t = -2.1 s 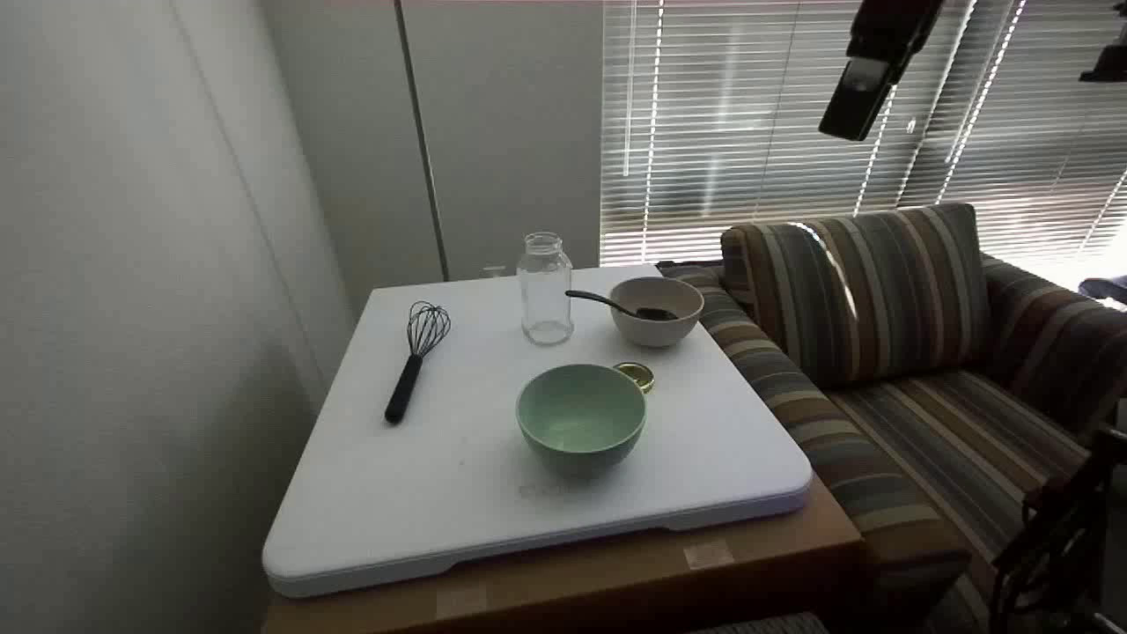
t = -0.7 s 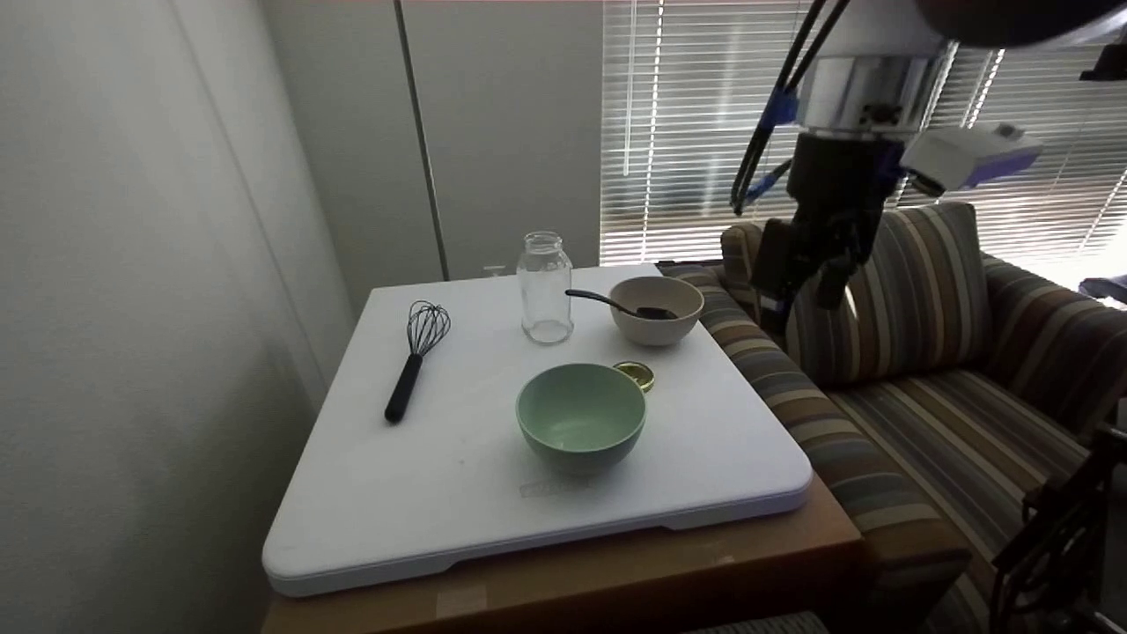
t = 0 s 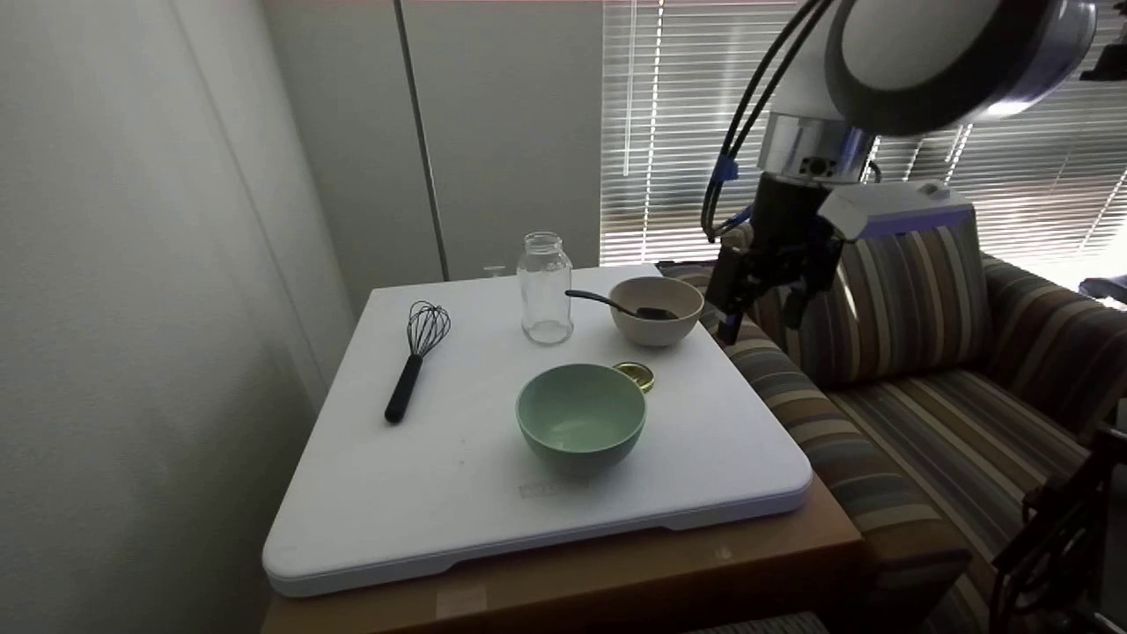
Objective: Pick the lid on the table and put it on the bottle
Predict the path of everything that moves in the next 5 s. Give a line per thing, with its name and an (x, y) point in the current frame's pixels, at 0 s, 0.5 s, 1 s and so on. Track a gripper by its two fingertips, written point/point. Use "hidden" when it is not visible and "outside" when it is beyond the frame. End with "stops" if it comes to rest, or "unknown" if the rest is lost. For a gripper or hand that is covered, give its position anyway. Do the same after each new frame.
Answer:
gold metal lid: (630, 377) (630, 377) (630, 377) (630, 377) (630, 377) (630, 377) (637, 384) (643, 392) (650, 400) (674, 360) (647, 295)
green bowl: (581, 419) (573, 420) (570, 418) (567, 418) (561, 423) (555, 428) stops
gripper: (783, 323)/(727, 339) (721, 393)/(661, 402) (674, 378)/(617, 387) (674, 379)/(619, 387) (669, 376)/(614, 383) (660, 371)/(606, 378) (658, 371)/(604, 383) (650, 370)/(610, 379) (664, 387)/(625, 406) (690, 339)/(655, 373) (660, 280)/(622, 310)

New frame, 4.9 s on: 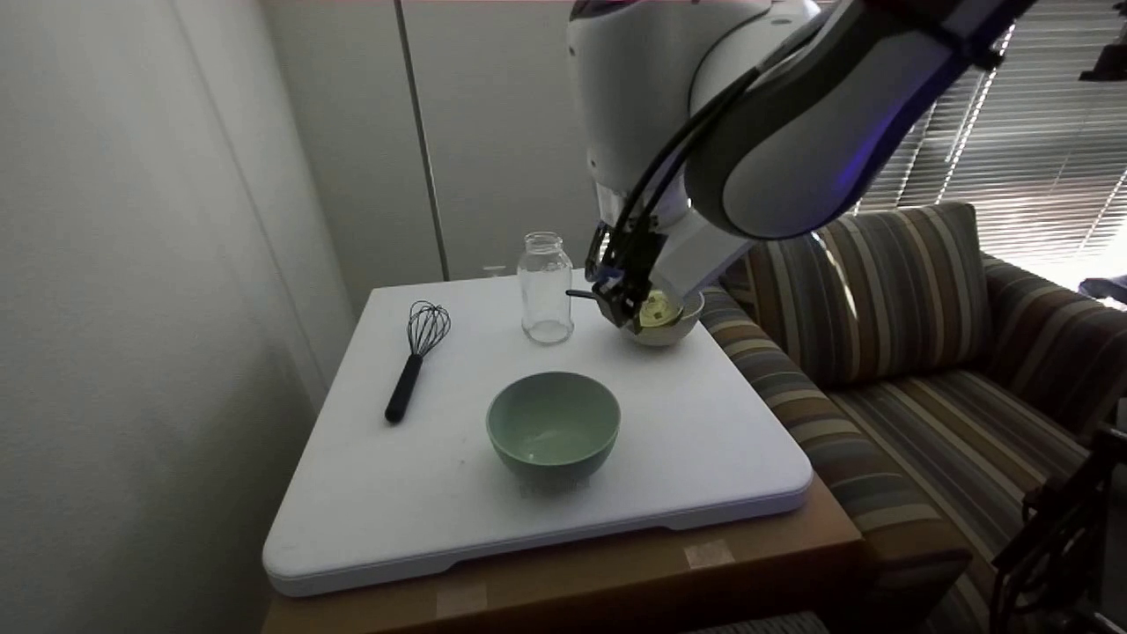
gold metal lid: (655, 310) (624, 254) (588, 215) (589, 216) (590, 222) (575, 220) (561, 219) (550, 220) (547, 223) (545, 226) (550, 233)
gripper: (669, 294)/(633, 326) (640, 240)/(598, 262) (600, 202)/(557, 216) (600, 211)/(558, 226) (604, 208)/(568, 226) (588, 189)/(547, 199) (587, 192)/(544, 196) (567, 225)/(525, 226) (550, 231)/(508, 231) (559, 223)/(517, 224) (574, 232)/(532, 235)

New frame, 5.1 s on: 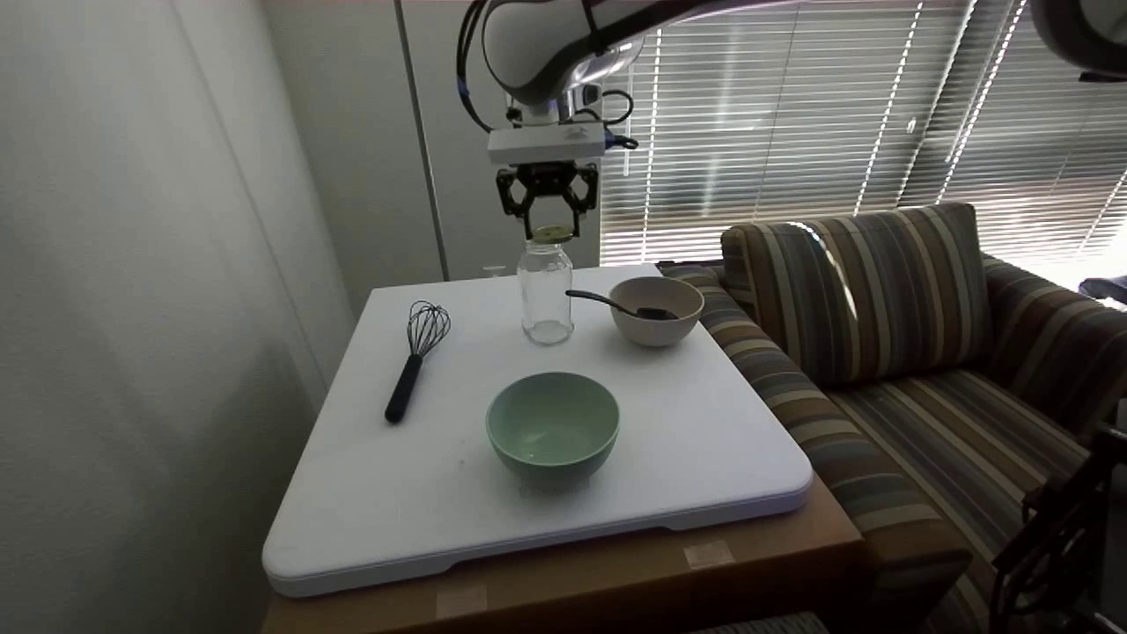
gripper: (574, 232)/(532, 236) (567, 233)/(524, 235) (566, 235)/(523, 237) (568, 235)/(526, 236) (577, 235)/(534, 238) (577, 236)/(534, 238) (574, 237)/(531, 239) (568, 237)/(525, 239) (567, 238)/(525, 240) (581, 262)/(526, 266) (573, 239)/(517, 242)

